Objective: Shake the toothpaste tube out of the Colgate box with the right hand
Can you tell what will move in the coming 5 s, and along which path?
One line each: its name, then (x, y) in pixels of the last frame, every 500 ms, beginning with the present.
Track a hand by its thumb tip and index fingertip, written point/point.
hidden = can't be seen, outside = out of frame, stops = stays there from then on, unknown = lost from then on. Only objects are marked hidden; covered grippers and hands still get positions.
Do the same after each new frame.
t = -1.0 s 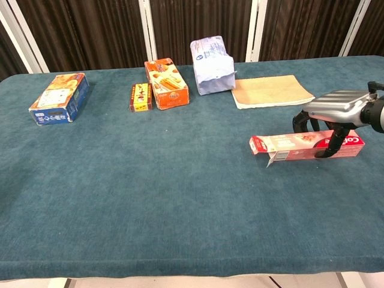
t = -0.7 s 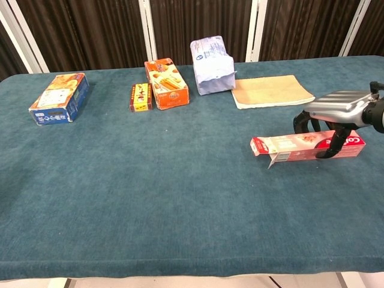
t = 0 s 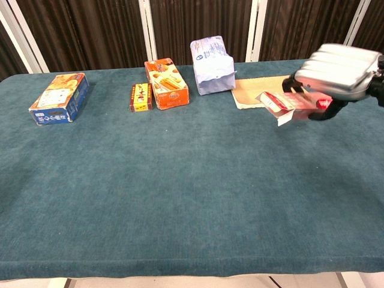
pink Colgate box: (311, 104) (310, 88) (295, 89) (286, 86) (303, 63) (323, 62) (318, 107) (341, 139) (331, 163) (326, 164) (325, 164)
silver five-fingered robot hand: (311, 116)/(306, 89) (317, 97)/(308, 48) (304, 81)/(302, 53) (292, 79)/(286, 53) (310, 53)/(303, 27) (332, 57)/(321, 29) (328, 119)/(313, 90) (350, 150)/(338, 123) (343, 169)/(328, 140) (346, 152)/(316, 100) outside

